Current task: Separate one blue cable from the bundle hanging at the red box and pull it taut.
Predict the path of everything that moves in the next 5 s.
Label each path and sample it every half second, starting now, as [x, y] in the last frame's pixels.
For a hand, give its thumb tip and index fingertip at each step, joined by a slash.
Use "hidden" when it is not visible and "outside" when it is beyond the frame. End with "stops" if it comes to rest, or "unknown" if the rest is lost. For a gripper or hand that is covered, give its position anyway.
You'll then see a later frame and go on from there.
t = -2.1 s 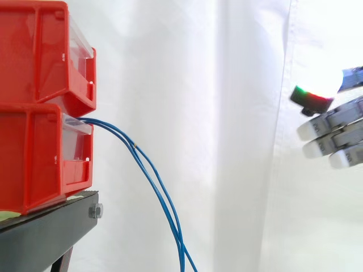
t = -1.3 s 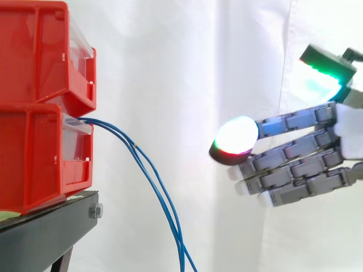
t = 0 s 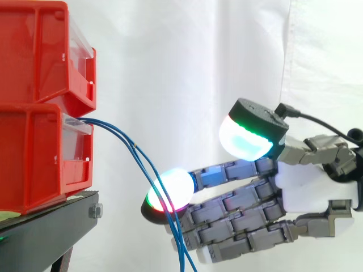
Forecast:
blue cable with yellow tag: [154, 169] [154, 169] [155, 169] [155, 169] [157, 169] [164, 168] [174, 162] [185, 154] [195, 146] [201, 142] [204, 141]
plain blue cable: [146, 172] [146, 172] [147, 172] [148, 171] [151, 171] [159, 168] [170, 162] [181, 154] [192, 145] [198, 142] [201, 141]
plain blue cable: [144, 172] [144, 172] [144, 171] [145, 171] [148, 170] [157, 168] [168, 161] [179, 152] [190, 143] [195, 139] [197, 138]
five-fingered robot hand: [233, 143]/[165, 191] [217, 152]/[145, 207] [210, 145]/[136, 201] [203, 137]/[127, 194] [198, 135]/[131, 195] [201, 140]/[145, 195] [203, 139]/[157, 184] [200, 132]/[165, 168] [198, 126]/[173, 151] [196, 122]/[178, 144] [193, 119]/[181, 142]

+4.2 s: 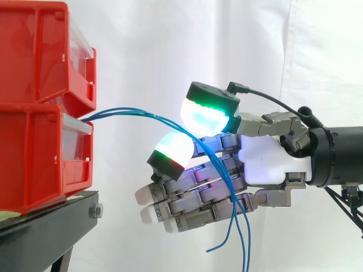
blue cable with yellow tag: [200, 143] [202, 141] [205, 140] [207, 139] [204, 142] [200, 143] [198, 143] stops
plain blue cable: [197, 142] [199, 141] [202, 140] [204, 139] [200, 142] [196, 142] stops
five-fingered robot hand: [197, 123]/[176, 144] [195, 121]/[179, 143] [193, 118]/[182, 141] [191, 116]/[185, 140] [197, 129]/[187, 146] [196, 129]/[185, 150] [193, 129]/[184, 153] [196, 135]/[184, 152] [194, 131]/[184, 152] [190, 127]/[185, 152] [190, 129]/[185, 154]

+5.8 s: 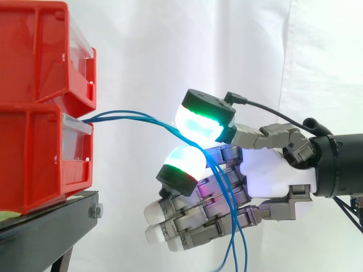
blue cable with yellow tag: [197, 146] [193, 152] [199, 157] [190, 156] [184, 152] [191, 155] [201, 144] [217, 127] [234, 123] [229, 123] [220, 122]
plain blue cable: [193, 146] [188, 149] [195, 156] [184, 154] [179, 150] [182, 152] [188, 138] [200, 116] [173, 148] [164, 158] [163, 160]
plain blue cable: [194, 146] [188, 149] [198, 158] [185, 154] [184, 153] [186, 154] [186, 139] [192, 125] [168, 152] [161, 159] [161, 158]
five-fingered robot hand: [192, 131]/[186, 157] [191, 126]/[186, 164] [189, 144]/[186, 165] [186, 146]/[181, 166] [185, 141]/[178, 167] [184, 143]/[180, 164] [184, 126]/[180, 146] [191, 101]/[184, 119] [195, 97]/[184, 108] [193, 93]/[183, 108] [189, 88]/[182, 109]

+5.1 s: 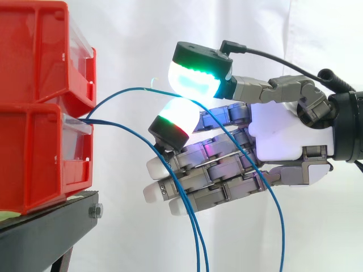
blue cable with yellow tag: [218, 122] [224, 125] [230, 129] [228, 148] [217, 166] [211, 169] [217, 165] [227, 163] [225, 164] [222, 165] [225, 166]
five-fingered robot hand: [188, 87]/[181, 109] [191, 90]/[188, 113] [195, 92]/[194, 116] [202, 121]/[201, 146] [199, 145]/[198, 169] [196, 152]/[197, 175] [192, 145]/[196, 168] [192, 140]/[200, 163] [193, 142]/[199, 164] [193, 144]/[197, 167] [193, 145]/[197, 168]

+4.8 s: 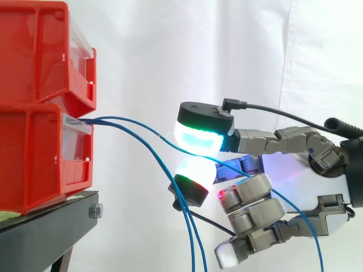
blue cable with yellow tag: [229, 167] [220, 165] [218, 168] [234, 154] [249, 141] [245, 139] [241, 137] stops
five-fingered robot hand: [193, 144]/[197, 167] [193, 146]/[197, 168] [195, 151]/[199, 174] [214, 140]/[218, 161] [233, 129]/[237, 149] [231, 127]/[234, 148] stops

